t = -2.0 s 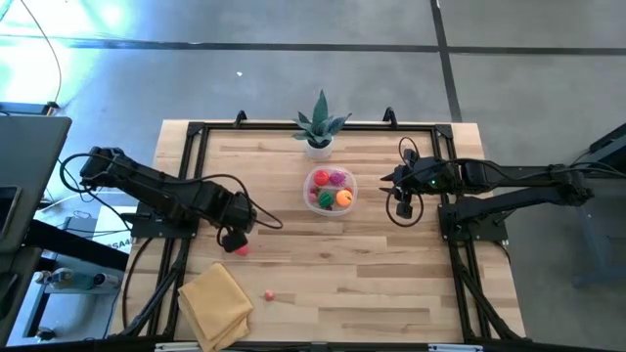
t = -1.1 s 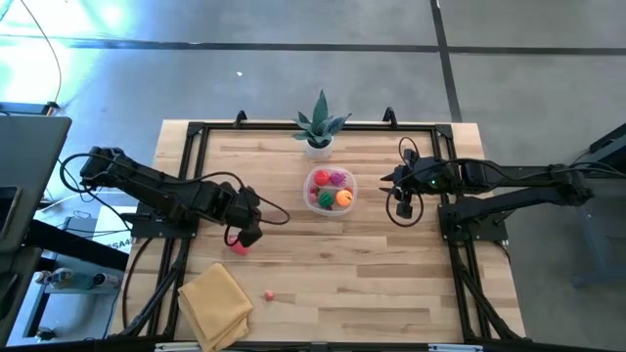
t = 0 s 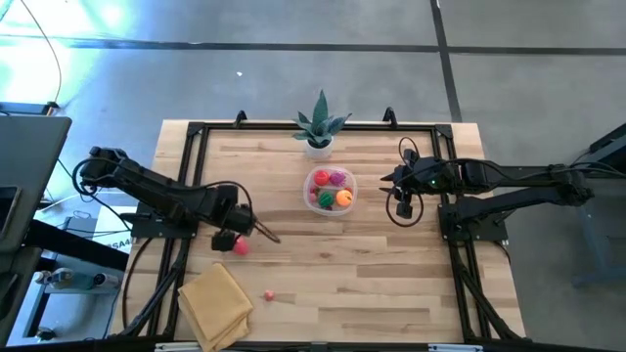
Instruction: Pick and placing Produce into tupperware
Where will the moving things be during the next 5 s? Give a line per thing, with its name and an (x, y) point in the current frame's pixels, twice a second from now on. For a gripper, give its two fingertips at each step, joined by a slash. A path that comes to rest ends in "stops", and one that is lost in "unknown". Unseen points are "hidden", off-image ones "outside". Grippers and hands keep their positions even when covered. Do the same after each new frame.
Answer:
robot's left gripper: (234, 210)/(232, 232) (242, 224)/(232, 244) (246, 235)/(232, 253) (247, 235)/(232, 252) (248, 236)/(236, 254) (248, 236)/(244, 257) (241, 240)/(247, 260) (238, 238)/(247, 257) (239, 241)/(245, 255) (239, 242)/(244, 255) (250, 241)/(253, 254)

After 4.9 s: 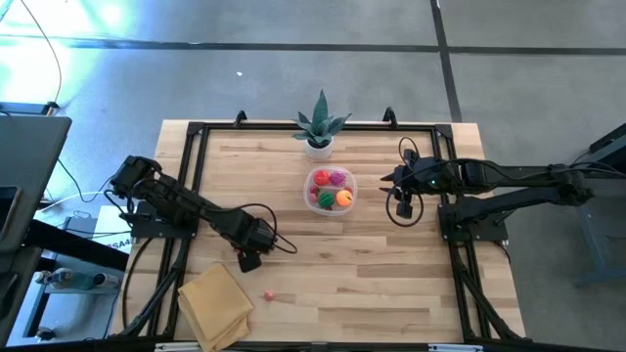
pink toy radish: hidden hidden (317, 167) (324, 177) (325, 179) (325, 181) (325, 182) (323, 183) stops
robot's left gripper: (244, 240)/(248, 253) (285, 215)/(288, 230) (320, 166)/(324, 179) (325, 174)/(329, 186) (324, 177)/(328, 189) (325, 177)/(329, 189) (325, 177)/(329, 189) (322, 176)/(326, 189) (320, 173)/(326, 192) (278, 186)/(289, 203) (258, 228)/(265, 248)

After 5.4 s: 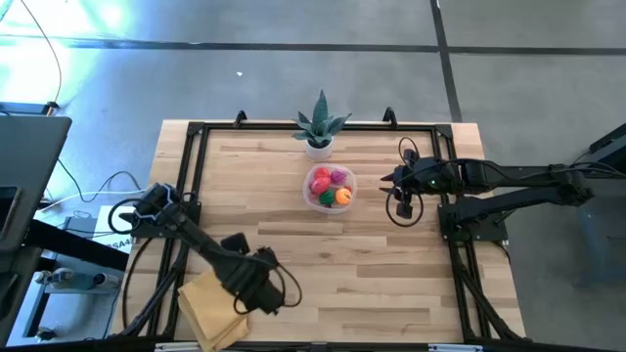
robot's left gripper: (244, 256)/(252, 276) (263, 279)/(267, 302) (267, 286)/(270, 308) (268, 286)/(271, 307) (260, 290)/(265, 310) (264, 288)/(268, 308) (268, 286)/(272, 306) (270, 284)/(274, 303) (267, 285)/(272, 302) (267, 289)/(270, 299) (267, 290)/(270, 298)

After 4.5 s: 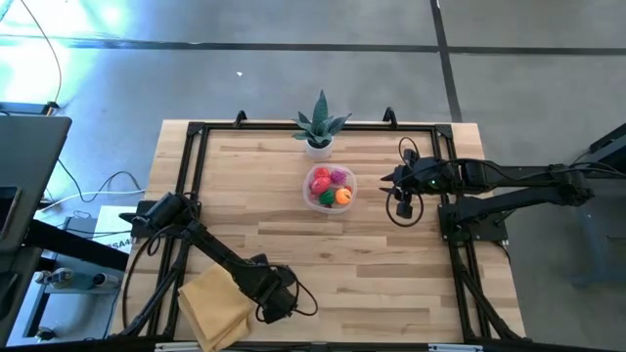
robot's left gripper: (267, 289)/(270, 299) (267, 290)/(270, 298) (275, 291)/(277, 299) (295, 266)/(297, 274) (332, 202)/(334, 210) (336, 178)/(338, 185) (339, 180)/(341, 186) (336, 181)/(338, 187) (334, 177)/(338, 186) (338, 177)/(342, 190) (315, 184)/(319, 197)

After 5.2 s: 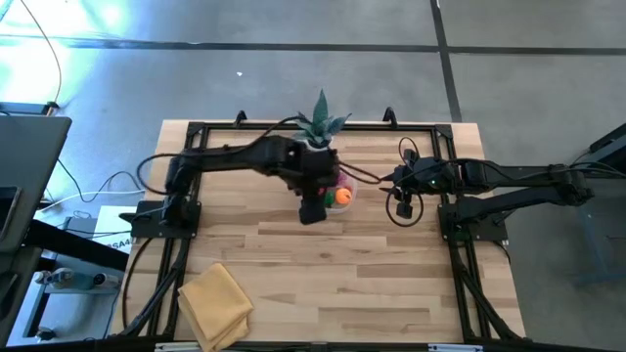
robot's left gripper: (319, 190)/(321, 200) (306, 178)/(307, 183) (274, 186)/(273, 189) (218, 178)/(217, 182) (208, 180)/(207, 185) (233, 191)/(232, 195) (243, 197)/(242, 200) (246, 201)/(245, 204) stops
robot's right gripper: (380, 188)/(381, 180) (380, 188)/(381, 180) (380, 188)/(381, 180) (380, 188)/(381, 180) (380, 188)/(381, 180) (380, 188)/(381, 180) (380, 188)/(381, 180) (380, 188)/(381, 180) (365, 183)/(367, 177) (414, 147)/(412, 140) (467, 152)/(465, 147)

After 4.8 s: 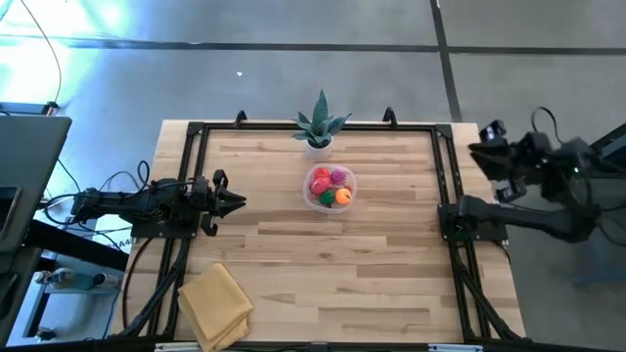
robot's right gripper: (463, 151)/(461, 145) (449, 160)/(448, 155) (410, 169)/(410, 165) (398, 177)/(399, 174) (394, 186)/(395, 182) stops

